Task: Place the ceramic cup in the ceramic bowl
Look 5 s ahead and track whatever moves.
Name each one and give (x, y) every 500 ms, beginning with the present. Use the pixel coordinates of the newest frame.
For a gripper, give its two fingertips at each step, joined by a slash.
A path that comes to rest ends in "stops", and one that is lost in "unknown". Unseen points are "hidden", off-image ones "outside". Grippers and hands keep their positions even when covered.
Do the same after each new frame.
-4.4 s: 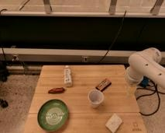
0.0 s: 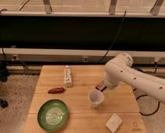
robot's right gripper: (110, 99)/(101, 81) (107, 99)/(98, 82) (106, 100)/(96, 83) (105, 101)/(95, 85) (104, 101)/(94, 85) (98, 99)/(87, 83) (96, 99)/(85, 84) (95, 100)/(84, 86) (94, 101)/(84, 88) (90, 98)/(87, 94) (90, 95)/(89, 94)

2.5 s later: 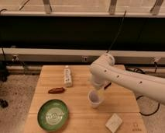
white ceramic cup: (96, 99) (96, 99) (96, 99) (95, 98) (94, 98) (95, 97) (96, 96) (94, 94) (92, 92) (90, 91) (88, 91)
robot's right gripper: (98, 99)/(87, 83) (96, 99)/(85, 84) (95, 100)/(84, 86) (94, 101)/(84, 88) (90, 98)/(87, 94) (90, 95)/(89, 94) (90, 93)/(89, 93) (88, 92)/(88, 91) (86, 91)/(85, 90) (84, 90)/(83, 90) (81, 91)/(80, 90)

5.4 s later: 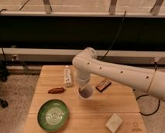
white ceramic cup: (86, 91) (83, 92) (80, 93) (76, 94) (71, 96) (68, 98) (64, 101) (61, 103) (60, 104) stops
robot's right gripper: (79, 91)/(79, 90) (76, 91)/(75, 91) (72, 92)/(71, 91) (70, 94)/(69, 93) (66, 96)/(65, 95) (61, 98)/(60, 98) (59, 101)/(58, 100) (55, 104)/(54, 103) (54, 105)/(53, 105) stops

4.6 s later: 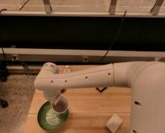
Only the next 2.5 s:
robot's right gripper: (54, 106)/(53, 105) (54, 106)/(53, 105) (54, 106)/(53, 105) (57, 107)/(52, 104) (58, 107)/(51, 103) (60, 108)/(50, 102)

